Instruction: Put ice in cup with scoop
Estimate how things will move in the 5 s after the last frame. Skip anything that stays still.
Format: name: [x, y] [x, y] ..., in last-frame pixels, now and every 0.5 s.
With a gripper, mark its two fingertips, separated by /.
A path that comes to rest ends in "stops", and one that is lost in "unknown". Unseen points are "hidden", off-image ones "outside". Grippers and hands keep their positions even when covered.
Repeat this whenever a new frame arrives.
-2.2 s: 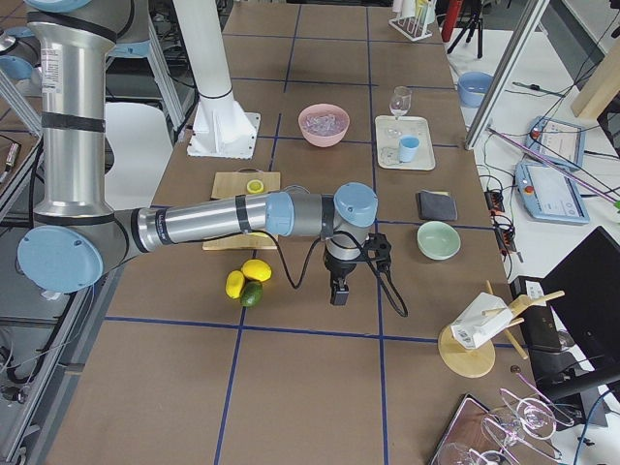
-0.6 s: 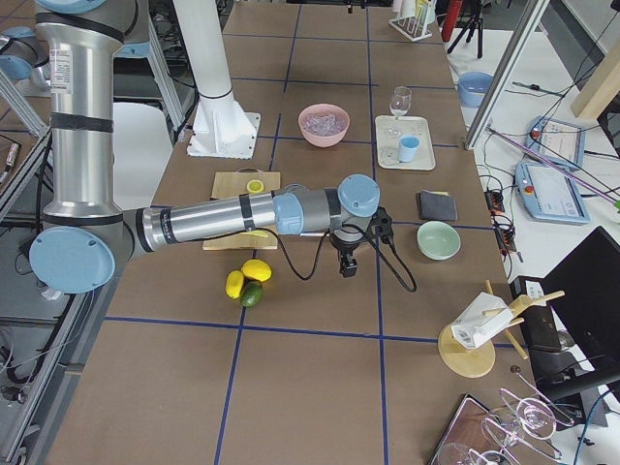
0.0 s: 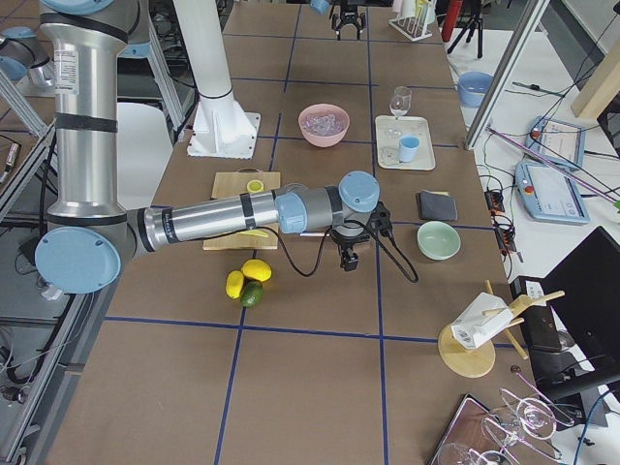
metal scoop: [344, 232] [344, 232] [344, 232] [344, 232] [344, 232] [344, 232] [344, 232] [344, 232] [344, 232] [344, 222] [343, 189]
robot's left gripper: [357, 42]/[339, 43] [351, 76]/[331, 76] [338, 104]/[319, 103] [333, 109]/[313, 108] stops
robot's right gripper: [333, 236]/[343, 265] [333, 235]/[343, 263] [334, 227]/[342, 255] [323, 213]/[329, 239] [312, 210]/[312, 233] [309, 217]/[310, 240] [310, 223]/[313, 245] [311, 225]/[314, 246] [313, 233]/[315, 244] [314, 230]/[315, 235] [313, 198]/[315, 203]

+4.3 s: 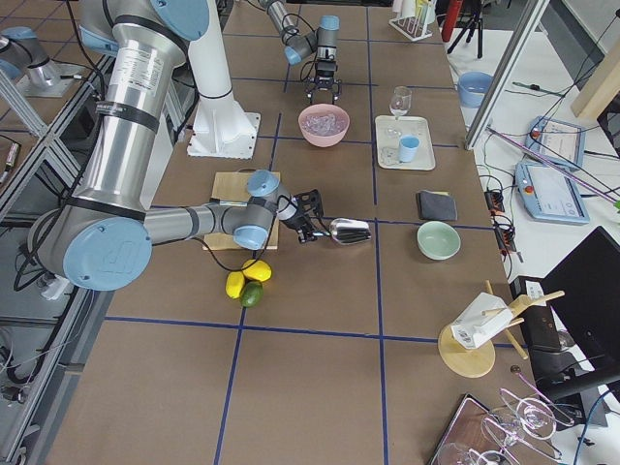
metal scoop: [344, 232] [343, 199] [342, 167] [336, 143] [327, 122] [321, 111] [319, 117] [317, 120] [314, 123] [317, 126] [318, 127]
robot's right gripper: [314, 234]/[315, 239] [312, 210]/[314, 215] [316, 179]/[318, 184] [313, 141]/[317, 143] [306, 118]/[310, 120] [301, 112]/[306, 113] [305, 113]/[310, 114] [303, 117]/[308, 118] [301, 121]/[306, 122] [302, 130]/[306, 132] [302, 138]/[307, 139]

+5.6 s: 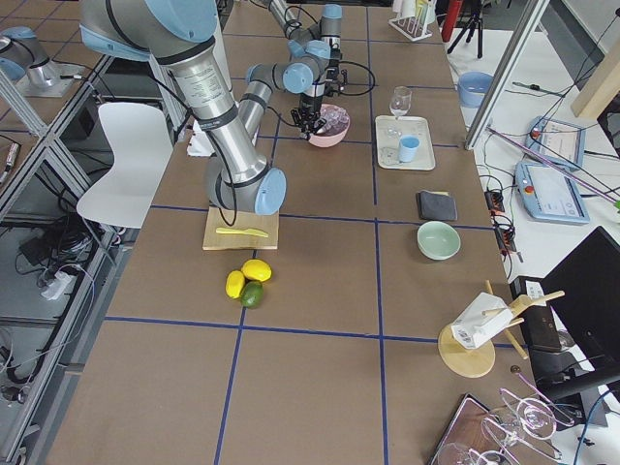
metal scoop: [321, 127] [322, 126] [324, 125] [325, 123] [325, 119] [327, 114] [330, 111] [350, 118] [372, 126] [384, 131] [394, 135]
clear ice cubes: [331, 120] [331, 119] [331, 118] [330, 118] [329, 116] [330, 111] [332, 108] [355, 116] [378, 123] [390, 128] [401, 133]
robot's left gripper: [339, 98]/[318, 98] [340, 97]/[319, 97] [341, 94]/[320, 94] [341, 92]/[320, 91] [341, 91]/[321, 90] [341, 91]/[321, 90] [342, 90]/[322, 89] stops
robot's right gripper: [302, 138]/[307, 140] [303, 140]/[307, 142] [303, 142]/[308, 144] [301, 143]/[305, 145] [302, 138]/[306, 140] [307, 134]/[311, 136] [308, 130]/[311, 133] [318, 133]/[321, 136] [343, 136]/[346, 140] [364, 141]/[367, 144] [369, 143]/[372, 146]

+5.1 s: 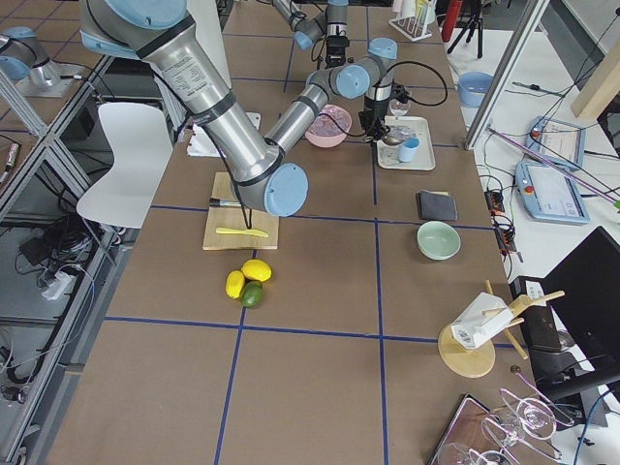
metal scoop: [395, 136] [393, 137] [393, 136] [395, 132] [397, 129] [396, 131] [392, 136] [384, 152] [374, 176] [364, 197] [355, 210]
robot's left gripper: [345, 87]/[325, 87] [344, 88]/[324, 87] [345, 88]/[324, 87] [345, 88]/[324, 88] [345, 88]/[324, 87] [345, 87]/[324, 87] [345, 87]/[324, 87] [345, 87]/[325, 87] [345, 86]/[325, 86] [348, 84]/[328, 84] [359, 70]/[339, 71]
robot's right gripper: [369, 142]/[373, 145] [367, 143]/[371, 146] [370, 139]/[374, 141] [373, 135]/[377, 138] [378, 127]/[382, 130] [381, 129]/[386, 132] [375, 133]/[380, 135] [359, 151]/[362, 154] [339, 169]/[340, 173] [329, 198]/[328, 203] [314, 218]/[314, 223]

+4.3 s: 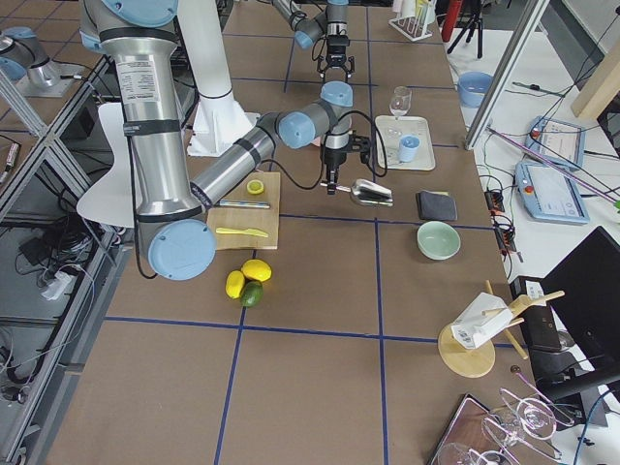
metal scoop: [367, 193] [358, 206] [349, 219] [341, 231] stops
robot's left gripper: [346, 86]/[326, 86] [355, 75]/[335, 76] [368, 54]/[349, 57] [370, 43]/[352, 47] [376, 10]/[363, 21] [363, 4]/[353, 14] [358, 5]/[348, 13] [358, 4]/[348, 13] [357, 2]/[348, 11] outside/[345, 2] outside/[343, 1]
robot's right gripper: [332, 188]/[331, 192] [319, 214]/[319, 219] [309, 225]/[308, 229] [307, 230]/[306, 235] [306, 232]/[306, 237] [308, 233]/[308, 237] [309, 232]/[309, 237] [311, 224]/[310, 239] [316, 212]/[315, 233] [328, 230]/[328, 255] [332, 274]/[336, 304]

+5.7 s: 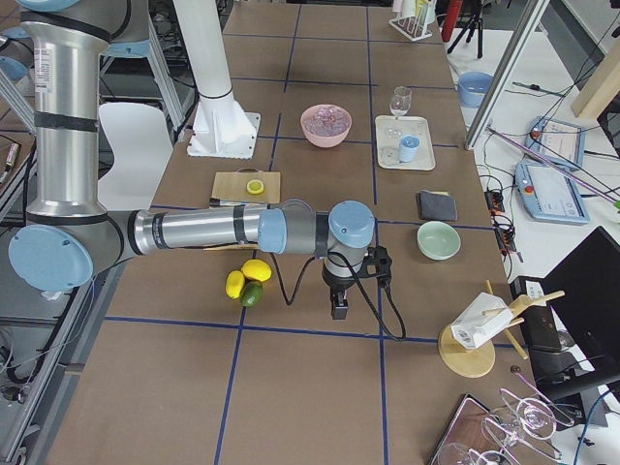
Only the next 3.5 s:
robot's right gripper: [332, 280]/[335, 313] [339, 275]/[339, 308] [341, 273]/[341, 306] [340, 275]/[340, 308] [338, 277]/[337, 310] [340, 274]/[341, 306] [348, 269]/[350, 301] [355, 270]/[358, 302]

